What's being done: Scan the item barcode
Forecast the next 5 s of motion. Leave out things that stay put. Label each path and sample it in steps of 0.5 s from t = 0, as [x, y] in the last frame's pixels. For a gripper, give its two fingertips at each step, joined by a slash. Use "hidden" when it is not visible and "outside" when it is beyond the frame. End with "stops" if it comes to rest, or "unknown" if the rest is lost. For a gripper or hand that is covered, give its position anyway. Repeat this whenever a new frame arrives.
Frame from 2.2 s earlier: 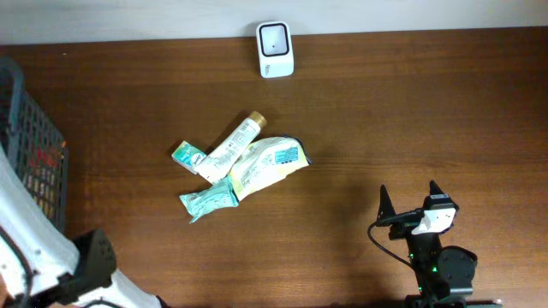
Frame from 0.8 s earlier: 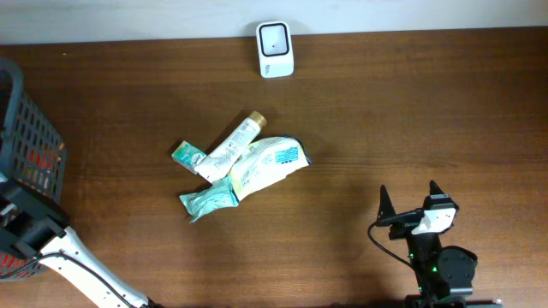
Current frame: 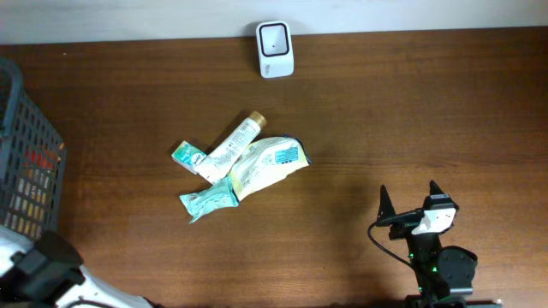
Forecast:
robot's left gripper: outside outside/[55, 143] outside outside outside outside [225, 142]/[231, 143] outside/[25, 87] outside [28, 207]/[61, 190] [40, 201]/[43, 199]

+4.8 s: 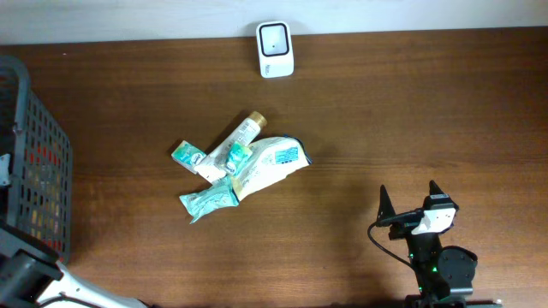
grey mesh basket: [26, 165] [27, 166] [29, 167] [30, 167] [28, 168] [19, 174] [9, 180] stops
orange spaghetti packet: hidden hidden [154, 105] [208, 163] [207, 163] [207, 163] [207, 163] [207, 163] [207, 163] [206, 163] [202, 161]
robot's left gripper: [41, 200]/[44, 199] outside [76, 62]/[80, 62] [200, 148]/[216, 147] [69, 161]/[120, 146] [22, 175]/[77, 157] [83, 118]/[133, 119] stops
robot's right gripper: [384, 187]/[429, 182] [384, 187]/[429, 182] [384, 187]/[429, 182] [384, 187]/[429, 182] [384, 187]/[429, 182] [384, 187]/[429, 182] [384, 187]/[429, 182] [364, 195]/[405, 178] [336, 157]/[362, 142] [235, 167]/[261, 155] [211, 150]/[238, 136]

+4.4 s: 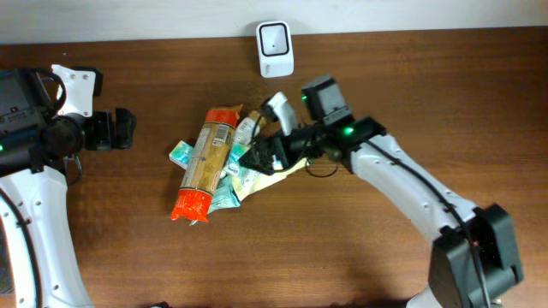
orange spaghetti packet: [207, 163] [203, 162] [199, 160] [207, 158] [281, 139] [293, 147] [290, 151] [274, 141] [271, 64] hidden [279, 53]
pale yellow pouch: [267, 165] [267, 165] [267, 165] [276, 161] [276, 157] [274, 156] [274, 157] [276, 157] [283, 156] stops
teal wipes packet: [211, 200] [211, 200] [211, 200] [229, 201] [239, 202] stops
small teal tissue pack: [187, 157] [183, 155] [180, 154] [176, 152] stops
small teal tissue pack: [238, 159] hidden hidden hidden hidden [248, 139] stops
robot's right gripper: [240, 163]/[262, 150] [215, 155]/[243, 142] [198, 164]/[225, 172] [200, 174]/[201, 174] [295, 144]/[297, 143] [265, 176]/[286, 165] [287, 195]/[321, 179] [289, 177]/[292, 176] [267, 110]/[268, 110] [319, 44]/[323, 43] [310, 72]/[312, 70]

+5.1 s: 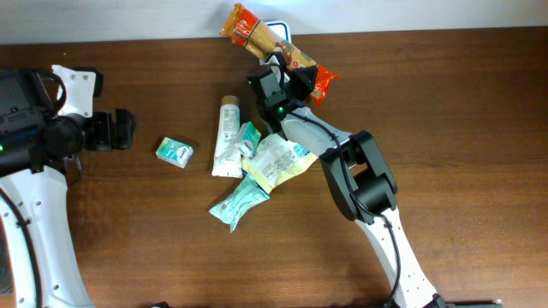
orange spaghetti packet: [279, 53] [340, 71] [400, 88] [443, 115] [420, 165] stops
pale yellow pouch: [283, 156] [283, 156] [283, 156] [283, 156] [283, 156] [278, 158] [259, 160] [271, 125] [285, 68] [299, 20] [314, 56]
teal wipes packet: [239, 203] [239, 203] [239, 203] [239, 203] [239, 203] [235, 206] [220, 218] stops
white tube with gold cap: [228, 138] [228, 138] [228, 138] [228, 138] [228, 138] [225, 138] [214, 139] stops
small teal tissue pack: [247, 139] [247, 139] [247, 139] [247, 139] [247, 139] [245, 140] [233, 143] [234, 145] stops
robot's right gripper: [311, 72]/[313, 70] [322, 70]/[324, 68] [304, 74]/[308, 72] [421, 176]/[425, 177] [356, 128]/[385, 137] [284, 132]/[309, 132] [273, 153]/[273, 153] [302, 91]/[302, 91] [295, 74]/[296, 74] [289, 0]/[290, 0] [284, 13]/[284, 13]

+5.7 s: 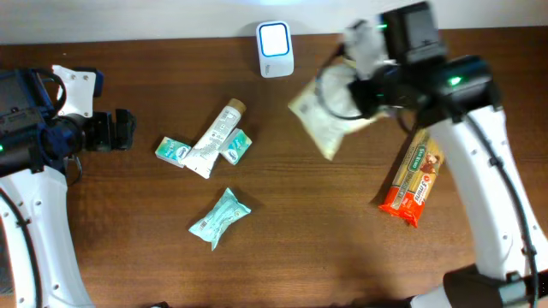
pale yellow pouch: [337, 107] [371, 153] [376, 161] [375, 161] stops
teal wipes packet: [220, 218] [220, 218] [220, 219] [220, 220] [220, 221] [271, 127] [266, 77] [284, 32] hidden hidden hidden
robot's right gripper: [357, 87]/[357, 87] [406, 149]/[419, 150] [306, 121]/[338, 114] [220, 203]/[239, 192] [224, 215]/[236, 210] [271, 132]/[271, 132] [288, 79]/[289, 78] [296, 21]/[296, 21] [290, 20]/[290, 19] [261, 62]/[261, 62] [348, 163]/[349, 163]

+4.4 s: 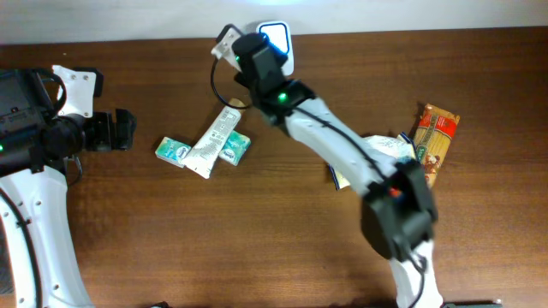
small teal tissue pack: [235, 148] [235, 148] [235, 148] [235, 151] [237, 166] [242, 146] [249, 119] [254, 97] hidden hidden [265, 103]
robot's right gripper: [256, 49]/[256, 49] [337, 155]/[337, 155] [334, 123]/[359, 124] [229, 134]/[246, 131] [245, 172]/[255, 171] [240, 162]/[256, 156] [244, 155]/[244, 155] [269, 108]/[269, 108] [304, 31]/[304, 31] [291, 33]/[291, 33] [264, 79]/[265, 79]

